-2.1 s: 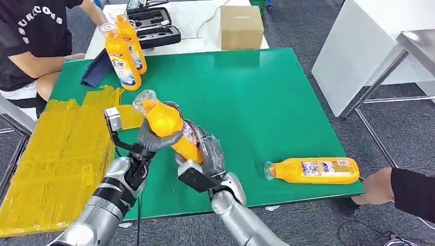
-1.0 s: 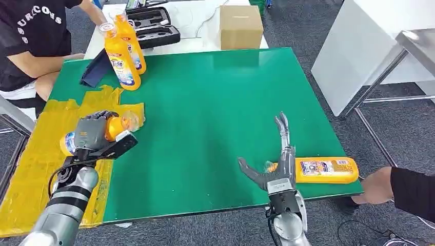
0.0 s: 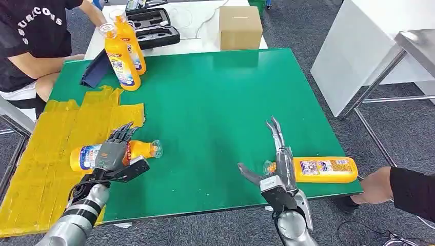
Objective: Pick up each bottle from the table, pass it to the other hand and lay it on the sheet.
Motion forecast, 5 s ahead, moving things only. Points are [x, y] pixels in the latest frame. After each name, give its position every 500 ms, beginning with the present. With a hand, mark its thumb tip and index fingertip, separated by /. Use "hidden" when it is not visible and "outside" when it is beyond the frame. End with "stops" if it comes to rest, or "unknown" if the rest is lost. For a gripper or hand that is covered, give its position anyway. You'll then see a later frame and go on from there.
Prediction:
orange detergent bottle: [114, 154] [114, 153] [116, 147] [126, 136] [122, 126] [118, 117] [113, 101] [106, 77] [111, 69] stops
orange detergent bottle: [314, 171] [314, 171] [314, 171] [314, 171] [314, 171] [314, 171] [314, 171] [314, 171] [314, 171] [309, 163] [309, 164]
left robot hand: [130, 160]/[137, 127] [130, 158]/[137, 126] [128, 152]/[131, 120] [130, 154]/[132, 119] [129, 151]/[121, 112] [128, 148]/[109, 105] [128, 146]/[104, 102] [132, 146]/[110, 103] [139, 147]/[118, 104] [145, 146]/[126, 103] [146, 145]/[127, 101]
right robot hand: [239, 164]/[266, 122] [238, 168]/[262, 125] [239, 169]/[262, 127] [241, 171]/[262, 130] [254, 180]/[265, 141] [267, 188]/[268, 151] [293, 190]/[291, 155] [338, 185]/[342, 152] [343, 177]/[354, 141] [319, 175]/[325, 140] [312, 174]/[313, 143]
human hand (person's right) on the left: [78, 55]/[85, 56] [78, 55]/[85, 56] [79, 54]/[87, 56] [80, 53]/[87, 59] [87, 65]/[90, 78] [94, 78]/[93, 97] [99, 85]/[101, 105] [102, 84]/[117, 97] [106, 84]/[125, 96] [97, 87]/[111, 98] [36, 83]/[31, 99]

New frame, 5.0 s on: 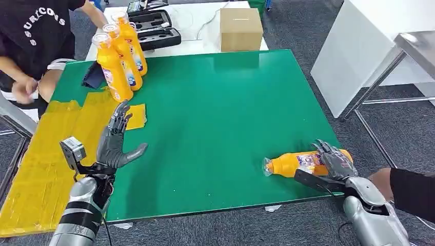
orange detergent bottle: [309, 164] [308, 158] [287, 141] [261, 127] [234, 113] [200, 116] [179, 124] [171, 120] [154, 107] [122, 84] [107, 112]
left robot hand: [146, 145]/[127, 101] [145, 144]/[127, 101] [150, 146]/[131, 103] [165, 145]/[153, 100] [181, 143]/[174, 97] [190, 140]/[187, 92] [190, 138]/[191, 91] [184, 132]/[181, 91] [169, 116]/[152, 83] [135, 97]/[116, 67] [124, 121]/[125, 99]
right robot hand: [312, 174]/[313, 143] [309, 171]/[317, 145] [290, 156]/[300, 133] [261, 146]/[274, 123] [233, 136]/[249, 113] [198, 141]/[216, 116] [178, 152]/[194, 124] [178, 154]/[196, 125] [185, 158]/[205, 122] [209, 153]/[229, 117] [213, 151]/[238, 112]
human hand (person's right) on the left: [36, 83]/[31, 99] [52, 107]/[49, 115] [49, 107]/[45, 116] [48, 107]/[44, 117] [48, 107]/[43, 119] [45, 67]/[40, 71] [57, 1]/[56, 0] [65, 2]/[69, 0] stops

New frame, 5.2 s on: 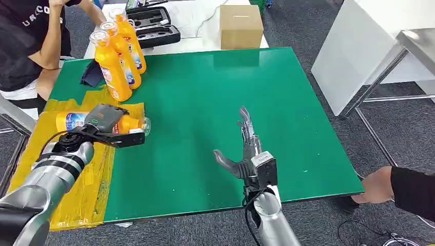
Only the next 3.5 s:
orange detergent bottle: [101, 124] [97, 130] [108, 126] [110, 127] [107, 126] [97, 104] [86, 83] [77, 66]
left robot hand: [120, 130]/[128, 112] [116, 138]/[123, 117] [119, 139]/[124, 116] [124, 131]/[129, 101] [131, 126]/[135, 87] [142, 140]/[141, 98] [153, 155]/[147, 109] [162, 166]/[152, 118]
right robot hand: [215, 151]/[241, 109] [210, 155]/[235, 111] [208, 157]/[231, 114] [209, 157]/[233, 116] [214, 156]/[238, 118] [228, 150]/[246, 116] [242, 143]/[255, 114] [254, 138]/[262, 112]
human hand (person's right) on the left: [64, 3]/[69, 0] [64, 3]/[69, 0] [61, 2]/[66, 0] [56, 41]/[58, 45] [54, 79]/[53, 90] [64, 76]/[69, 89] [73, 73]/[85, 88] [81, 70]/[98, 87]

